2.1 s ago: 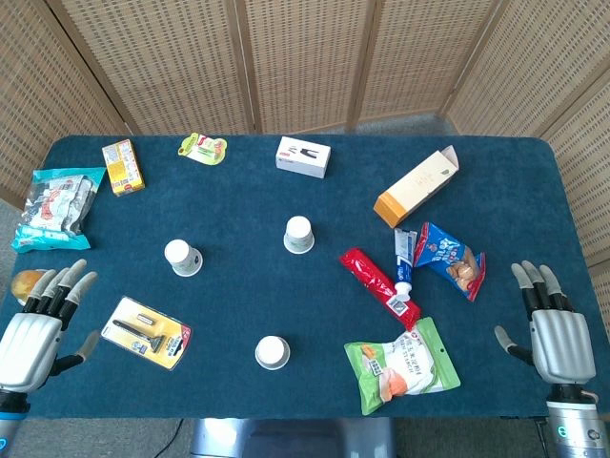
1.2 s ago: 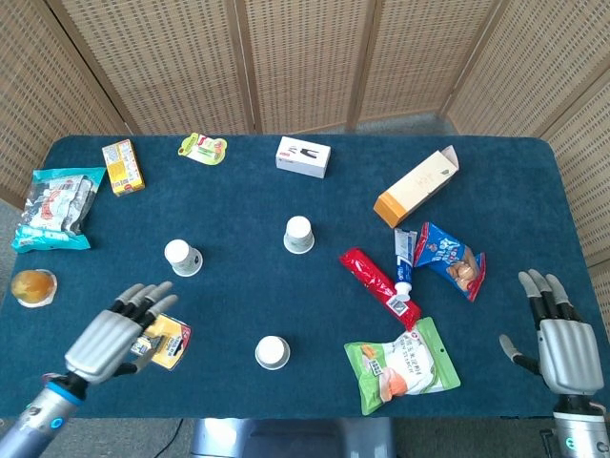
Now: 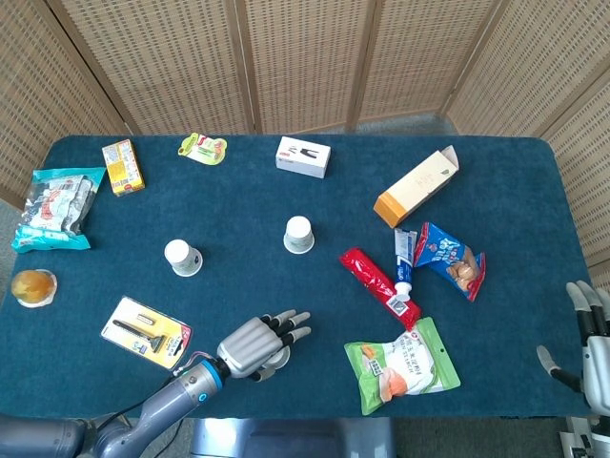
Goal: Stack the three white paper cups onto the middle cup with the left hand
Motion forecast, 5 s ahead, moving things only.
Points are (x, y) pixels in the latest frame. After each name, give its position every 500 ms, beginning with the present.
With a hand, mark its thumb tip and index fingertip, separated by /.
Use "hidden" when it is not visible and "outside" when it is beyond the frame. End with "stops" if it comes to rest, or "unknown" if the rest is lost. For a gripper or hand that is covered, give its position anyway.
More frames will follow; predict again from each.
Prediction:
white paper cup: (273, 352) (268, 351) (260, 337) (258, 305) (264, 264) (285, 236) (299, 224) (300, 222) (296, 222) (298, 222) (298, 232)
left robot hand: (274, 371)/(310, 330) (275, 370)/(299, 342) (270, 354)/(288, 329) (267, 321)/(284, 292) (272, 278)/(288, 246) (295, 248)/(309, 219) (306, 237)/(321, 207) (306, 234)/(321, 205) (302, 234)/(316, 205) (305, 234)/(318, 206) (301, 244)/(322, 191)
right robot hand: (539, 347)/(569, 283) (542, 349)/(573, 286) (540, 348)/(570, 285) (538, 348)/(567, 284) (539, 350)/(568, 286) (547, 351)/(580, 288) (558, 352)/(595, 289) stops

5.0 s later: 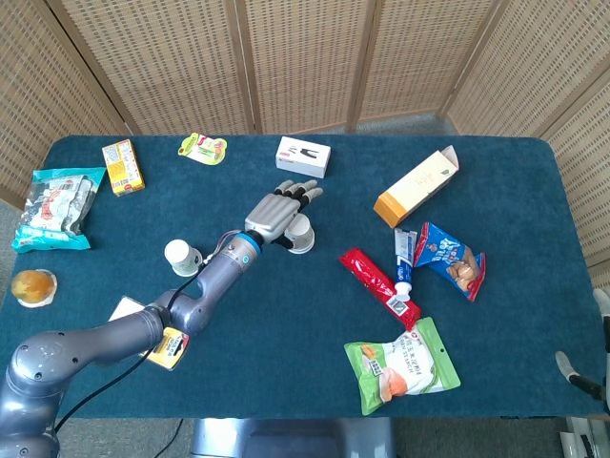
white paper cup: (183, 258) (183, 258) (183, 258) (183, 258) (183, 258) (183, 258) (183, 258) (182, 260) (190, 254) (223, 238) (268, 223)
left robot hand: (301, 244)/(322, 191) (270, 251)/(291, 200) (201, 261)/(218, 207) (163, 277)/(176, 223) (174, 276)/(188, 227) (187, 273)/(200, 233) (186, 271)/(196, 242) (185, 270)/(193, 249) (190, 265)/(199, 243) (222, 250)/(232, 226) (266, 236)/(277, 211)
right robot hand: (559, 353)/(596, 290) (550, 348)/(585, 285) (529, 339)/(558, 276) (517, 336)/(541, 273) (526, 339)/(554, 277) (530, 341)/(559, 279) (533, 341)/(562, 279) (535, 343)/(565, 280) (537, 345)/(568, 281) (536, 349)/(565, 285) (540, 352)/(570, 289)

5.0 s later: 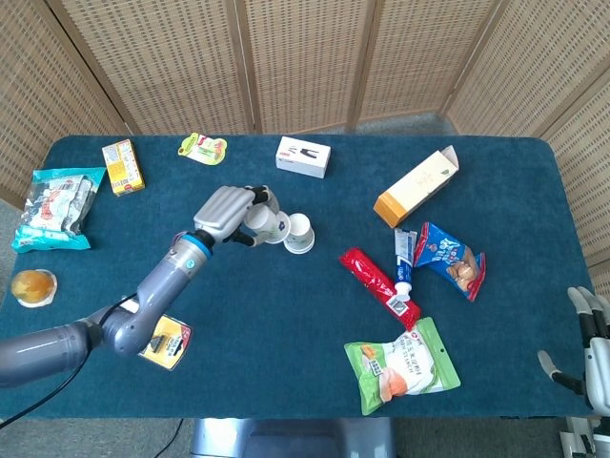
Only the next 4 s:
white paper cup: (268, 223) (284, 218) (291, 219) (294, 218) (295, 228) (291, 235) (297, 232) stops
left robot hand: (266, 236)/(277, 211) (282, 229)/(292, 205) (290, 230)/(300, 207) (294, 229)/(303, 207) (295, 241)/(307, 213) (286, 248)/(298, 223) (270, 237)/(284, 197) (203, 250)/(214, 202) (127, 295)/(128, 241)
right robot hand: (540, 352)/(570, 289) (549, 353)/(583, 291) (553, 353)/(588, 292) (556, 354)/(591, 292) (559, 356)/(596, 294) (558, 356)/(594, 295) (554, 349)/(589, 288) (542, 334)/(571, 272) (523, 322)/(544, 260)

